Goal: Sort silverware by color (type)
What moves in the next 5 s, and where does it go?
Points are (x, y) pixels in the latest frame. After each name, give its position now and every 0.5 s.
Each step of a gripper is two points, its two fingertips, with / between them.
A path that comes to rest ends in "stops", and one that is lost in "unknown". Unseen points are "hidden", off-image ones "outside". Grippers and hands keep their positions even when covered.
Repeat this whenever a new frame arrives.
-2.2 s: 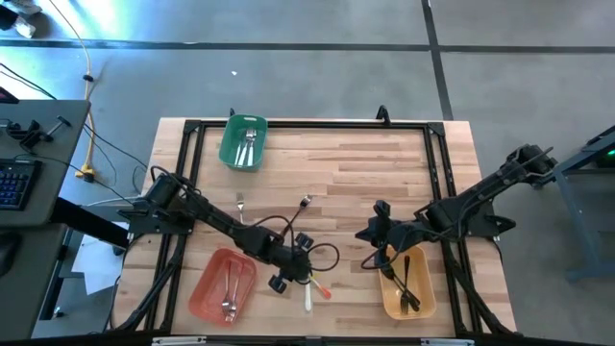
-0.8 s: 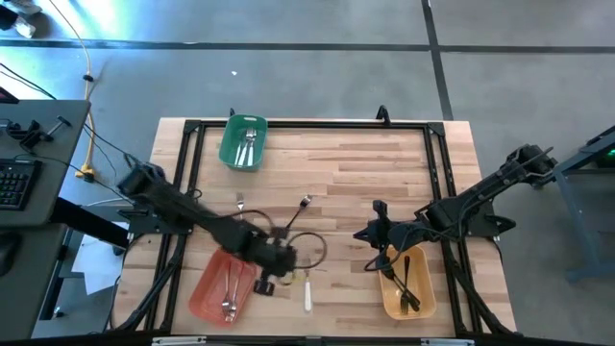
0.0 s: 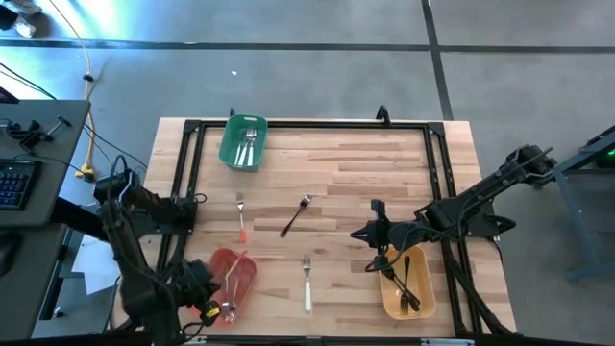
red-handled fork: (231, 271) (226, 274) (227, 280) (228, 286) stops
black-handled fork: (296, 216) (296, 216) (296, 216) (296, 216) (296, 216) (296, 216) (297, 216) (300, 215) (335, 230) (382, 251) (404, 266)
robot's left gripper: (221, 285)/(221, 285) (221, 288)/(221, 288) (217, 288)/(219, 290) (232, 285)/(232, 286) (265, 262)/(265, 262) (270, 250)/(270, 250) (270, 250)/(270, 250) (271, 246)/(271, 246) (272, 243)/(272, 243) stops
robot's right gripper: (351, 236)/(351, 236) (351, 236)/(351, 236) (351, 236)/(351, 236) (343, 225)/(343, 225) (317, 216)/(317, 212) (305, 211)/(303, 202) (305, 213)/(303, 205) (313, 213)/(313, 213) (349, 235)/(349, 235) (405, 264)/(405, 264) (421, 278)/(421, 278)

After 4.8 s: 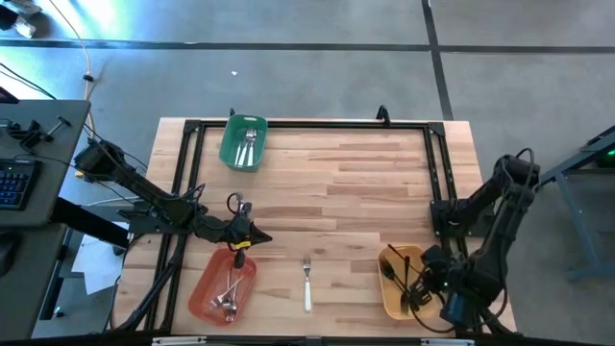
black-handled fork: (406, 261) (401, 274) (402, 278) hidden (401, 282) stops
robot's left gripper: (273, 240)/(273, 240) (273, 240)/(273, 240) (273, 239)/(273, 239) (273, 241)/(273, 241) (271, 241)/(271, 241) (265, 228)/(266, 231) (238, 214)/(242, 218) (237, 206)/(242, 211) (245, 203)/(251, 207) (244, 204)/(248, 208) (250, 212)/(251, 212)
robot's right gripper: (422, 275)/(422, 275) (419, 284)/(419, 284) (413, 283)/(417, 279) (387, 267)/(387, 267) (333, 243)/(333, 243) (323, 199)/(323, 199) stops

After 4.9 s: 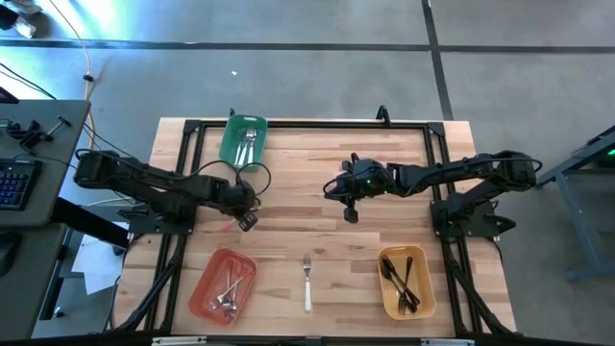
red-handled fork: (230, 289) (228, 295) (223, 311) hidden (226, 300) (228, 294) (231, 290) stops
red-handled fork: (242, 213) (239, 232) (227, 252) (221, 289) (218, 295) (222, 290) stops
white-handled fork: (307, 284) (307, 284) (307, 284) (307, 284) (307, 284) (307, 284) (307, 284) (307, 284) (308, 283) (309, 274) (297, 250)
red plastic basket: (223, 287) (221, 293) (219, 308) (219, 308) (220, 305) (225, 294) stops
robot's left gripper: (248, 211)/(248, 211) (249, 230)/(249, 230) (233, 241)/(233, 241) (240, 297)/(240, 297) (221, 289)/(221, 289) (231, 274)/(232, 274) (228, 276)/(230, 280) (277, 276)/(277, 276) (307, 275)/(306, 277) (314, 264)/(314, 264) (295, 236)/(295, 236)
robot's right gripper: (325, 197)/(325, 197) (325, 197)/(325, 197) (326, 192)/(326, 192) (326, 192)/(326, 192) (325, 192)/(325, 192) (326, 192)/(326, 192) (326, 195)/(326, 193) (334, 206)/(334, 205) (336, 198)/(336, 197) stops

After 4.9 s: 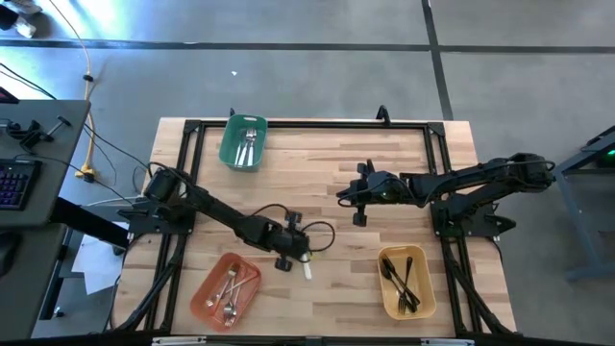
white-handled fork: (303, 253) (272, 239) (271, 237) hidden hidden hidden hidden (268, 232) (269, 217) (261, 186) (244, 141)
robot's left gripper: (301, 240)/(301, 240) (266, 229)/(266, 229) (267, 238)/(266, 242) (266, 239)/(264, 243) (269, 240)/(269, 240) (268, 236)/(268, 236) (263, 232)/(261, 238) (260, 232)/(259, 234) (264, 226)/(264, 226) (260, 187)/(260, 187) (245, 144)/(245, 144)

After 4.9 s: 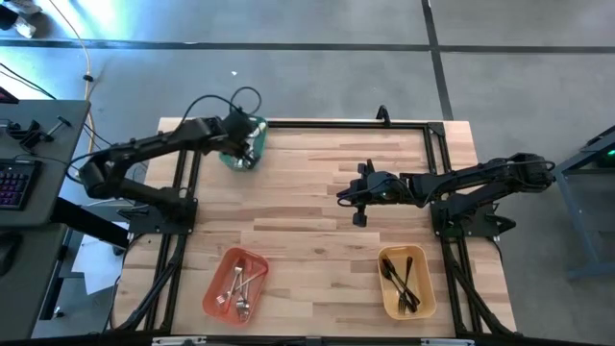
robot's left gripper: (245, 148)/(245, 148) (241, 142)/(242, 142) (244, 140)/(246, 141) (262, 150)/(262, 150) (262, 176)/(262, 176) (253, 187)/(253, 187) (243, 191)/(243, 191) (243, 189)/(243, 189) (243, 185)/(243, 185) (240, 169)/(240, 169) (242, 171)/(242, 171)
robot's right gripper: (337, 196)/(337, 196) (337, 196)/(337, 196) (337, 196)/(337, 196) (334, 190)/(334, 190) (356, 177)/(356, 177) (377, 174)/(377, 174) (385, 173)/(385, 173) (390, 168)/(390, 168) (393, 163)/(393, 163) (398, 154)/(398, 154) (398, 154)/(398, 154)

